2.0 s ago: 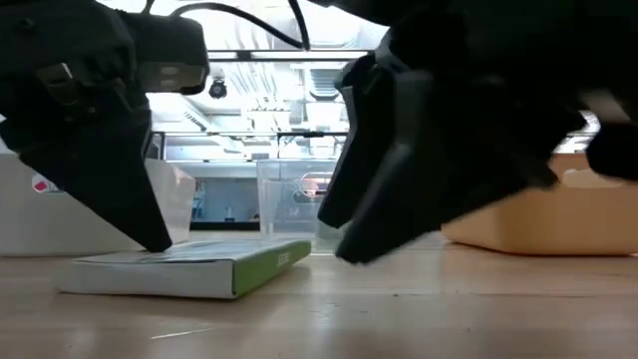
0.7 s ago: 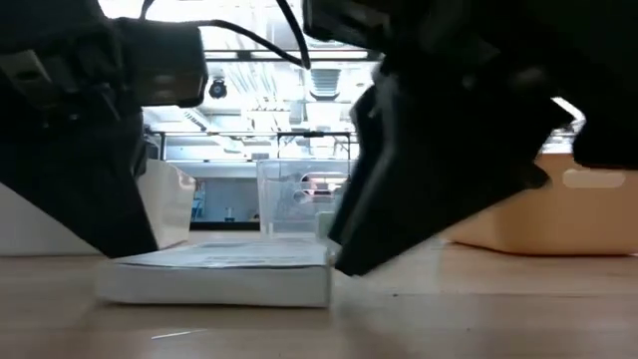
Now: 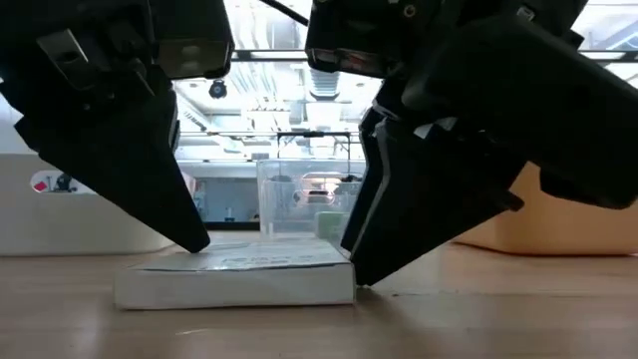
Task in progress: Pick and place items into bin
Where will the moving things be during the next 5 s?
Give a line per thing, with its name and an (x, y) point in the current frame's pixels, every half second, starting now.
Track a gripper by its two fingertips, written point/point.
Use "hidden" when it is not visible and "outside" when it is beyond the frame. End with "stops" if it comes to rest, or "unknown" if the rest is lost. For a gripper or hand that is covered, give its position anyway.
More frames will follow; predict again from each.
flat white and green box: (242, 273) (194, 274) (120, 281) (128, 281) (136, 281) (159, 281) (172, 250) (169, 260) (364, 170) (552, 96) (558, 138)
robot's left gripper: (197, 246)/(197, 246) (131, 284)/(131, 284) (39, 352)/(39, 352) (123, 183)/(123, 183) (54, 245)/(54, 245) (85, 255)/(85, 255) (42, 337)/(42, 337) (53, 322)/(53, 322) (90, 268)/(90, 268) (110, 214)/(110, 214) (110, 211)/(110, 211)
robot's right gripper: (347, 282)/(344, 255) (349, 281)/(345, 254) (249, 248)/(293, 268) (211, 224)/(265, 261) (218, 231)/(274, 268) (226, 240)/(284, 278) (204, 218)/(263, 262) (211, 221)/(246, 248) (327, 148)/(331, 152) (578, 58)/(584, 60) (540, 135)/(545, 137)

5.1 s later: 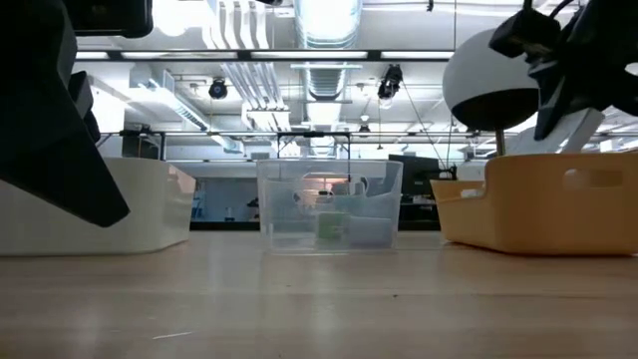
robot's left gripper: (110, 210)/(110, 210) (131, 210)/(131, 210) outside outside (245, 0)/(245, 0) (208, 26)/(208, 26) outside (167, 28)/(167, 28) (141, 11)/(141, 11) outside outside
robot's right gripper: (538, 143)/(544, 146) (533, 154)/(551, 161) (522, 21)/(535, 46) outside/(450, 12) (441, 76)/(443, 88) (521, 85)/(524, 89) (510, 67)/(512, 75) (531, 80)/(528, 92) (540, 119)/(537, 132) (530, 110)/(528, 123) (503, 131)/(508, 140)

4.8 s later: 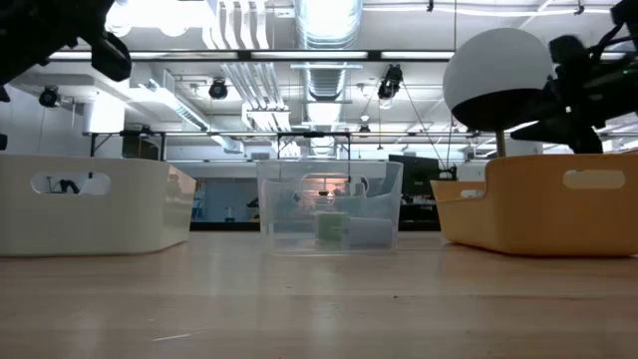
robot's left gripper: outside outside (142, 2)/(142, 2) (144, 5)/(144, 5) (144, 5)/(144, 5) (144, 5)/(144, 5) (144, 5)/(144, 5) outside (156, 79)/(156, 79) (149, 86)/(149, 86) (143, 69)/(143, 69)
robot's right gripper: (504, 125)/(507, 135) (503, 126)/(507, 136) (561, 50)/(542, 63) (596, 34)/(568, 47) stops

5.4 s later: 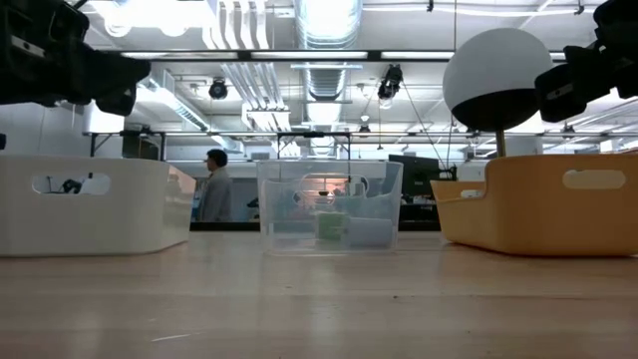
robot's left gripper: (146, 79)/(146, 79) (148, 92)/(148, 92) (149, 98)/(149, 98) stops

